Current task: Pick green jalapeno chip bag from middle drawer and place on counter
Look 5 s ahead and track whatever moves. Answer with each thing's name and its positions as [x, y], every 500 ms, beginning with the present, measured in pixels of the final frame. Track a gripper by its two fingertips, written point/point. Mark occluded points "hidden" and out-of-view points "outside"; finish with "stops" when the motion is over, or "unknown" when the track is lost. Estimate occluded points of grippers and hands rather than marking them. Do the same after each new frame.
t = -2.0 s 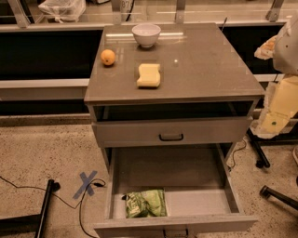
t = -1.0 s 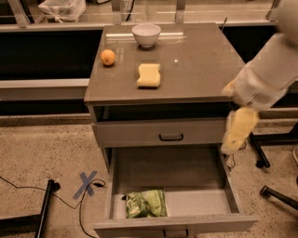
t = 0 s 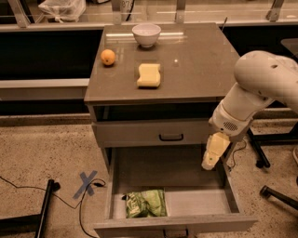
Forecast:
robot gripper: [210, 121]/[206, 167] [203, 134]/[204, 183] [203, 132]/[204, 185] [197, 140]/[199, 189] [181, 161]/[184, 197] [169, 171]/[175, 206] [161, 177]/[165, 212] [156, 179]/[160, 210] [154, 185]/[156, 206] [152, 193]/[153, 200] [150, 195]/[152, 198]

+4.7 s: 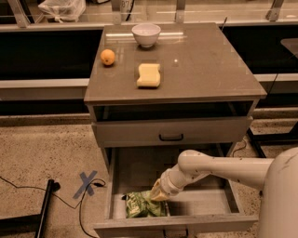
robot gripper: [151, 195]/[152, 198] [150, 195]/[151, 198] [148, 193]/[150, 197] [148, 189]/[151, 202] [147, 190]/[151, 205] [146, 191]/[150, 206] [145, 189]/[149, 208] [145, 197]/[146, 204] stops

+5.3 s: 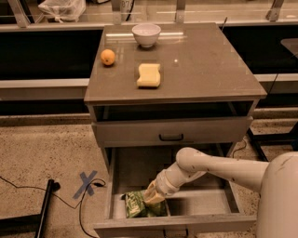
green jalapeno chip bag: [145, 204] [145, 204] [145, 204] [145, 204] [144, 204] [149, 192] [159, 176] [175, 145] [188, 113] [194, 89] [197, 74]
robot gripper: [144, 198]/[146, 202] [143, 192]/[147, 210] [142, 193]/[147, 210] [143, 197]/[145, 204] [143, 197]/[145, 200] [148, 182]/[150, 186] [160, 164]/[162, 168] [176, 132]/[178, 136] [189, 97]/[191, 101] [194, 72]/[196, 76] [197, 57]/[199, 62]

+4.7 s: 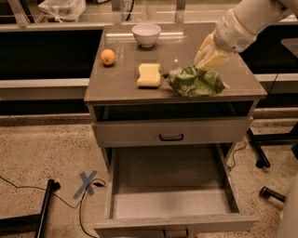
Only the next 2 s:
green jalapeno chip bag: [195, 82] [199, 71] [200, 68] [200, 71] [198, 78]
robot gripper: [195, 64]/[197, 68] [198, 54]/[200, 59] [199, 51]/[201, 56] [197, 50]/[201, 59] [195, 45]/[202, 67]

